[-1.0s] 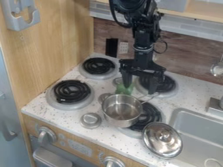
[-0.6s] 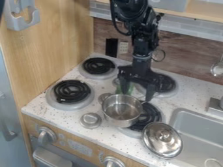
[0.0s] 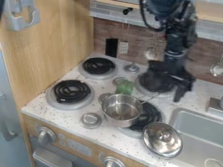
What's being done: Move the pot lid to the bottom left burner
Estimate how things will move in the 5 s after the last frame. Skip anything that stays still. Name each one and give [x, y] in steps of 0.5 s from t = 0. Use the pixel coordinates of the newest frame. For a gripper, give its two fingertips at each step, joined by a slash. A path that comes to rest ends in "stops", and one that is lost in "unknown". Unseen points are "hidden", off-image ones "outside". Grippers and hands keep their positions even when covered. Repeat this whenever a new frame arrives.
silver pot lid: [162, 140] [162, 140] [162, 140] [162, 140] [163, 140] [163, 139] [169, 132] [176, 115] [142, 97] [95, 85] [72, 91]
black robot gripper: [154, 92]/[176, 101] [158, 101]/[182, 115] [161, 118]/[183, 134] [152, 126]/[172, 143] [153, 132]/[167, 144] [160, 134]/[167, 141] [166, 128]/[173, 134] [172, 111]/[180, 116] [138, 93]/[146, 97] [91, 83]/[100, 85] [69, 89]/[77, 89]

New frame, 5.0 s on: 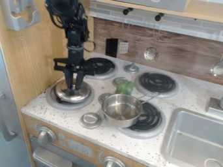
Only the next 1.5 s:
black robot gripper: [69, 89]/[77, 89] [69, 91]/[78, 92] [70, 88]/[79, 89] [75, 78]/[91, 82]

